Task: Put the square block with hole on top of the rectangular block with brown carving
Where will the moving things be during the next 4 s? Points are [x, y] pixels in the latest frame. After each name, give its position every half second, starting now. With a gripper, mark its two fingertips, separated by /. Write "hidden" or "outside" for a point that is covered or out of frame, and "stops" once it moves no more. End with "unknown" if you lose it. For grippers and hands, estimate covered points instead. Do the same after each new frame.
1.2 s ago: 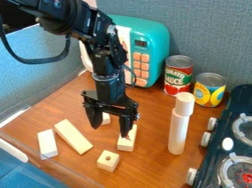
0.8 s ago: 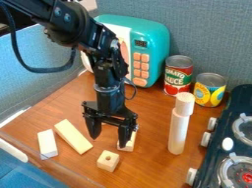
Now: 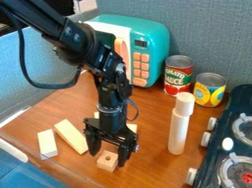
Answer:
square wooden block with hole: [108, 161] [109, 157] [115, 138] [121, 120] [128, 101] [129, 109] [127, 123] [126, 131] [126, 130]
black robot gripper: [93, 155]/[121, 166] [96, 157]/[123, 169] [103, 140]/[128, 149] [110, 122]/[133, 128] [117, 104]/[138, 108] [119, 112]/[139, 115] [117, 125]/[137, 129] [116, 133]/[135, 137] [113, 133]/[137, 137]

